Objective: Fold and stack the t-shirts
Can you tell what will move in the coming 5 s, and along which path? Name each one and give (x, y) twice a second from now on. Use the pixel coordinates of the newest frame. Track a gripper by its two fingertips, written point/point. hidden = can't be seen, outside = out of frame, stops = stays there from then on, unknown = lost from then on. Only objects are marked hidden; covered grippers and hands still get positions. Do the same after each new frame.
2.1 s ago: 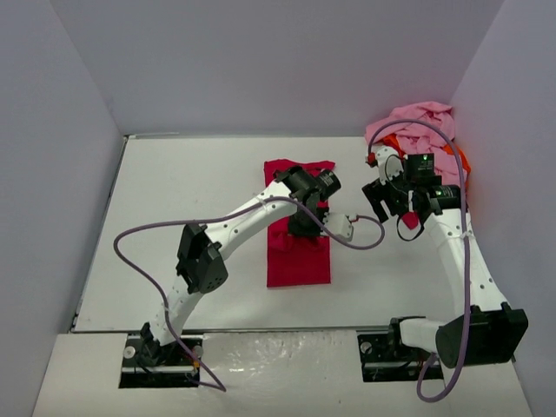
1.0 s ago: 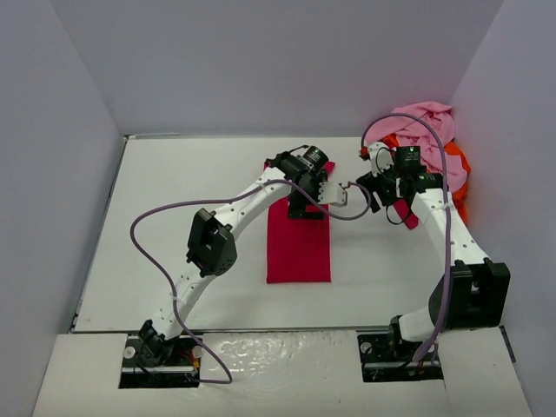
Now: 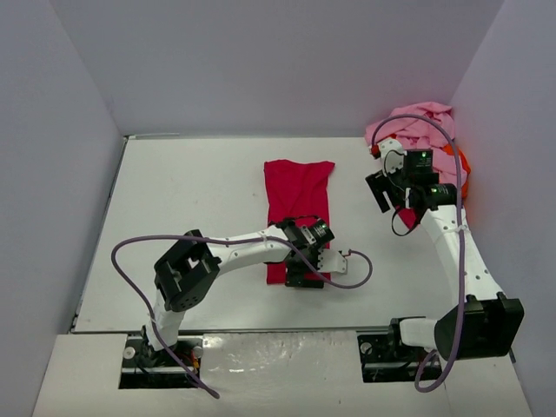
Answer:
red folded t-shirt: (298, 221) (298, 221) (298, 221) (296, 246) (297, 241) (299, 235) (302, 227) stops
left gripper: (323, 285)/(323, 264) (325, 285)/(325, 265) (319, 277)/(319, 271) (313, 300)/(314, 295) (311, 261)/(312, 257) (317, 227)/(318, 222) (326, 223)/(331, 204) (306, 187)/(302, 169) (263, 155)/(246, 146) (275, 170)/(257, 165) (279, 179)/(262, 177)
right gripper: (385, 211)/(398, 206) (383, 211)/(396, 206) (365, 217)/(381, 210) (361, 220)/(378, 212) (364, 216)/(381, 208) (368, 214)/(383, 207) (369, 210)/(383, 204) (372, 201)/(381, 198) (363, 201)/(380, 193) (365, 203)/(381, 196) (364, 210)/(381, 202)

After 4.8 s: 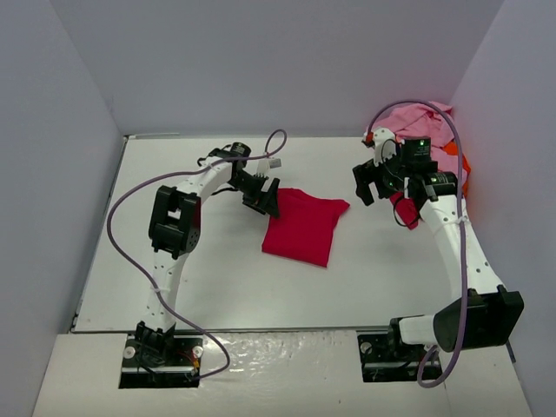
red folded t-shirt: (302, 227) (302, 226) (322, 237) (309, 231) (239, 194) (184, 171) (150, 170) (137, 172) (137, 172) (137, 172) (137, 167)
left gripper: (277, 179)/(260, 176) (282, 178)/(265, 177) (290, 198)/(287, 196) (285, 190)/(281, 188) (226, 166)/(223, 166) (182, 150)/(178, 150) (147, 144)/(133, 139) (133, 126)/(108, 124) (146, 145)/(132, 146) (159, 173)/(155, 173) (161, 170)/(158, 169)
right gripper: (367, 205)/(384, 197) (359, 216)/(376, 209) (356, 219)/(374, 212) (357, 219)/(375, 212) (359, 218)/(377, 211) (360, 220)/(377, 213) (358, 222)/(376, 215) (358, 222)/(376, 215) (360, 222)/(378, 215) stops

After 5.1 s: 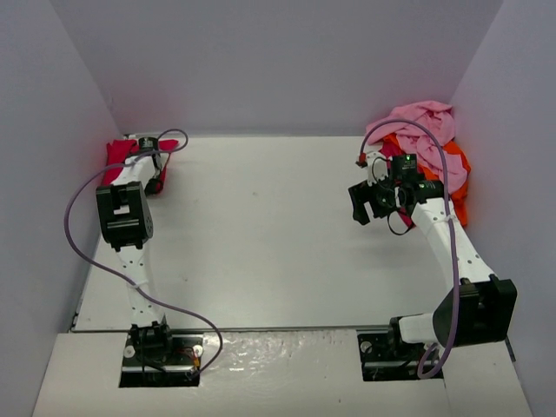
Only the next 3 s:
left gripper: (162, 169)/(158, 169) (162, 160)/(158, 159) (170, 158)/(150, 154) (167, 138)/(142, 134) (178, 186)/(153, 181) (180, 194)/(156, 190) (182, 202)/(160, 197)
right gripper: (362, 224)/(380, 217) (361, 225)/(379, 218) (361, 225)/(378, 218) (368, 209)/(391, 199) (385, 122)/(446, 103) (374, 140)/(428, 124) (365, 155)/(412, 142)

